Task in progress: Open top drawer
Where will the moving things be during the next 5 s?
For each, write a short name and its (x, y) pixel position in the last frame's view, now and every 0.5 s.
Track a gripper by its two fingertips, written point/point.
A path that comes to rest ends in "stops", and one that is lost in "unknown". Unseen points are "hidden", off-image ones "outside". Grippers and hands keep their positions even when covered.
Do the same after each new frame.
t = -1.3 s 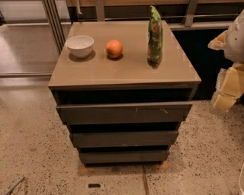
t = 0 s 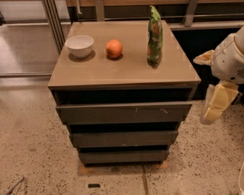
robot gripper: (194, 61)/(204, 123) (174, 80)/(186, 135) (168, 87)/(180, 140) (168, 88)/(180, 142) (162, 90)/(171, 142) (154, 90)/(162, 139) (150, 91)/(157, 137) (148, 92)/(153, 135) (146, 93)/(152, 133) (147, 96)/(152, 135) (148, 97)/(154, 136)

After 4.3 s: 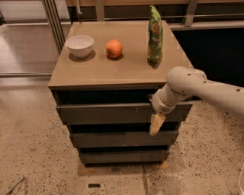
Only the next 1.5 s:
robot gripper: (147, 96)/(152, 135) (147, 97)/(153, 136) (149, 99)/(156, 139) (151, 102)/(158, 142)

